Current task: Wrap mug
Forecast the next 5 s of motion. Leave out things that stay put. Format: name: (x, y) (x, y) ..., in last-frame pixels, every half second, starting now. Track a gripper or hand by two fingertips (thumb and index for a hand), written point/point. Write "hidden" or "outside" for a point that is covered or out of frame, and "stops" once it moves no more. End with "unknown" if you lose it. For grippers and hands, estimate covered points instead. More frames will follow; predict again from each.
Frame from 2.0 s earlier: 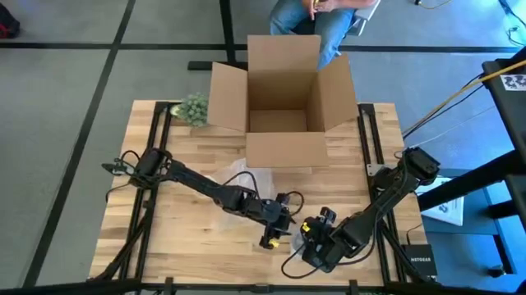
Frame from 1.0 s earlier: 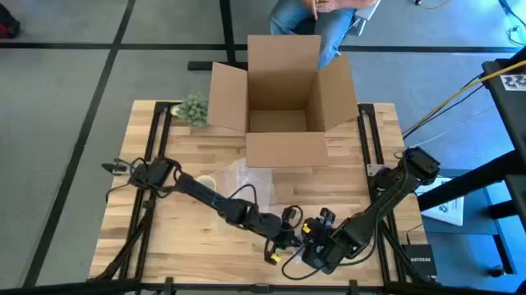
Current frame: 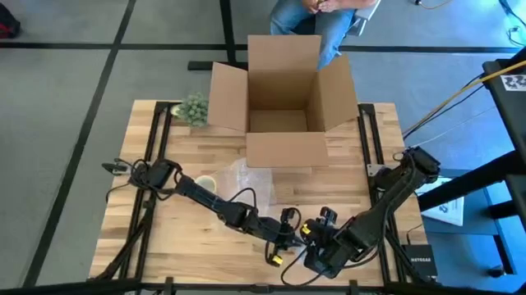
hand on the right: (321, 2)/(318, 9) (322, 3)/(319, 10) (323, 5)/(319, 12) (322, 6)/(316, 16) (322, 8)/(313, 18) (321, 8)/(311, 20) (322, 8)/(313, 19) (322, 6)/(315, 16) (323, 5)/(316, 13) (324, 6)/(318, 15) (325, 7)/(320, 17)

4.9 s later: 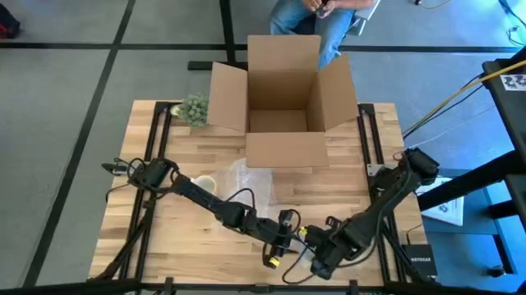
bubble-wrapped patterned mug: (302, 243) hidden hidden hidden hidden hidden (302, 243) (304, 244) (309, 240) (294, 190) (290, 99)
left gripper: (302, 239)/(300, 253) (302, 237)/(300, 252) (302, 237)/(300, 252) (302, 237)/(300, 252) (302, 237)/(300, 252) (302, 237)/(300, 251) (302, 238)/(299, 251) (297, 238)/(294, 251) (276, 231)/(272, 244) (248, 213)/(244, 226) (235, 203)/(232, 215)
right gripper: (301, 232)/(297, 238) (292, 231)/(288, 238) (293, 232)/(289, 238) (292, 234)/(289, 240) (289, 235)/(287, 241) (292, 240)/(290, 246) (295, 249)/(293, 255) (296, 252)/(294, 258) (310, 247)/(309, 253) (302, 202)/(301, 210) (287, 112)/(285, 119)
hand on the right: (325, 7)/(320, 16) (325, 7)/(320, 17) (326, 7)/(320, 17) (324, 7)/(314, 17) (322, 7)/(312, 20) (325, 7)/(316, 18) (328, 2)/(320, 6) (328, 2)/(322, 6) (335, 2)/(330, 6) (360, 4)/(361, 9) (362, 8)/(367, 15)

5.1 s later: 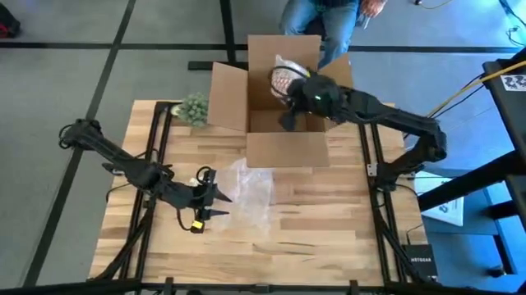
bubble-wrapped patterned mug: (289, 79) (269, 100) (278, 96) (287, 114) hidden (266, 118) stops
left gripper: (233, 202)/(230, 213) (234, 198)/(233, 209) (234, 198)/(233, 209) (234, 198)/(233, 209) (234, 198)/(233, 209) (233, 200)/(232, 210) (233, 210)/(232, 220) (238, 224)/(237, 234) (243, 223)/(243, 234) (246, 220)/(245, 231) (247, 220)/(246, 227)
right gripper: (284, 92)/(281, 99) (263, 102)/(261, 110) (272, 95)/(270, 102) (277, 108)/(275, 116) (273, 101)/(271, 114) (274, 114)/(273, 130) (278, 179)/(278, 198) (275, 235)/(274, 253) (264, 233)/(261, 248) (262, 227)/(259, 241) (262, 231)/(260, 240)
hand on the right: (362, 9)/(367, 16) (366, 6)/(369, 12) (361, 24)/(363, 34) (358, 11)/(361, 20) outside outside outside outside outside outside outside

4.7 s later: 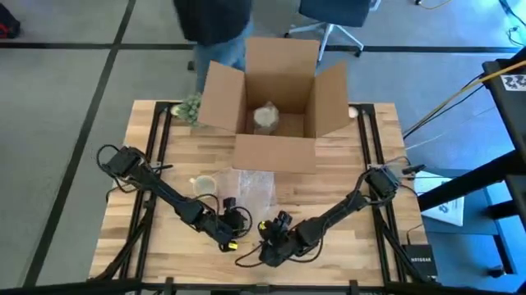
bubble wrap sheet: (242, 197) (242, 197) (250, 202) (268, 213) (281, 223) (289, 228) (286, 231) (287, 233) (289, 234) stops
left gripper: (247, 219)/(246, 230) (247, 221)/(246, 225) (247, 221)/(247, 224) (244, 216)/(243, 218) (242, 209)/(241, 212) (240, 207)/(240, 210) (237, 208)/(238, 217) (242, 221)/(243, 231) (245, 219)/(245, 230) (243, 218)/(243, 229) (238, 222)/(238, 232)
right gripper: (262, 229)/(260, 242) (262, 233)/(260, 238) (265, 234)/(263, 238) (288, 248)/(287, 252) (317, 263)/(315, 266) (332, 269)/(330, 274) (308, 251)/(302, 265) (286, 236)/(280, 251) (286, 233)/(282, 245) (300, 226)/(297, 233) (316, 219)/(314, 224)
hand on the right: outside (80, 84)/(70, 97) (49, 109)/(53, 124) (36, 132)/(15, 147) outside outside outside outside outside outside outside

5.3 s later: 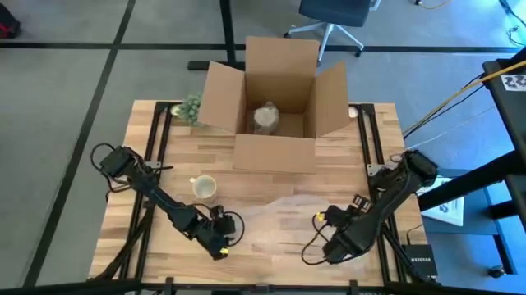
bubble wrap sheet: (287, 233) (284, 229) (283, 224) (283, 223) (283, 222) (283, 222) (283, 222) (284, 222) stops
left gripper: (233, 226)/(233, 238) (234, 228)/(236, 238) (247, 236)/(246, 245) (243, 227)/(243, 237) (239, 218)/(239, 229) (236, 213)/(238, 224) (236, 213)/(238, 224) (236, 213)/(238, 224) (236, 216)/(238, 226) (234, 220)/(236, 231) (233, 222)/(234, 234)
right gripper: (327, 216)/(325, 221) (324, 219)/(319, 235) (288, 234)/(284, 251) (293, 228)/(288, 243) (297, 222)/(293, 236) (303, 218)/(300, 232) (297, 222)/(293, 237) (299, 220)/(293, 236) (316, 208)/(310, 224) (324, 206)/(318, 221) (320, 216)/(314, 232)

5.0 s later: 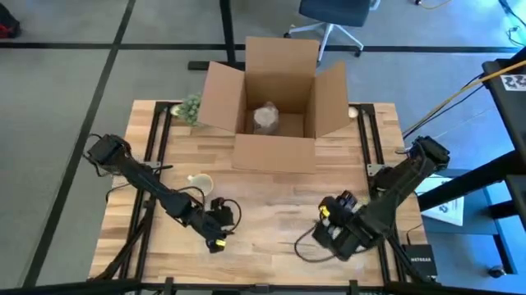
white mug: (201, 185) hidden hidden hidden hidden (260, 223) (272, 224) hidden hidden hidden (279, 226)
left gripper: (233, 222)/(234, 234) (219, 206)/(220, 217) (205, 190)/(205, 200) (218, 197)/(218, 206) (237, 211)/(237, 218) (259, 222)/(258, 228) (279, 223)/(277, 229) (282, 222)/(279, 231) (275, 222)/(270, 236) (250, 224)/(248, 237) (231, 225)/(229, 238)
right gripper: (320, 216)/(314, 232) (306, 218)/(299, 234) (293, 220)/(284, 236) (294, 225)/(286, 242) (299, 231)/(292, 248) (303, 235)/(297, 253) (303, 235)/(297, 253) (303, 235)/(297, 253) (310, 234)/(304, 252) (328, 233)/(322, 249) (343, 231)/(336, 247)

